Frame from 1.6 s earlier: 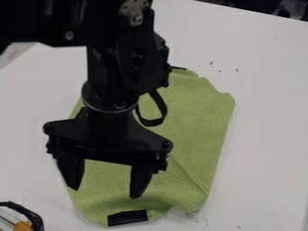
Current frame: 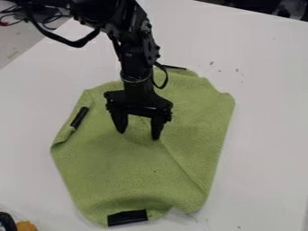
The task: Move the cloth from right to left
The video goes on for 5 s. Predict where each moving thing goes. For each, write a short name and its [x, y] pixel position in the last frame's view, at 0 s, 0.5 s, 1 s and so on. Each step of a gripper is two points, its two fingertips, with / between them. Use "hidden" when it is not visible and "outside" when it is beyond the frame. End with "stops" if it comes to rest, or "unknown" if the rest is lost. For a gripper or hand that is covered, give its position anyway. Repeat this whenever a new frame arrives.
green cloth: [143, 141] [143, 141] [127, 137] [107, 134] [88, 132] [70, 131] [55, 129] [46, 128] stops
black robot gripper: [121, 133]/[155, 139] [122, 134]/[153, 139] [106, 130]/[136, 133] [87, 125]/[116, 127] [67, 121]/[96, 124] [49, 121]/[77, 124] [34, 120]/[63, 123] [24, 116]/[53, 120] [13, 97]/[46, 102] [22, 80]/[56, 84] [63, 79]/[99, 83]

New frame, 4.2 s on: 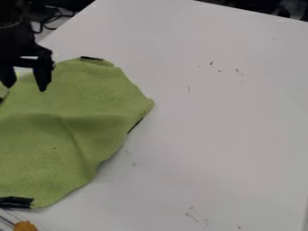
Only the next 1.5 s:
black robot gripper: [9, 87]/[42, 91] [36, 78]/[71, 82] [81, 79]/[119, 83] [126, 80]/[167, 85]

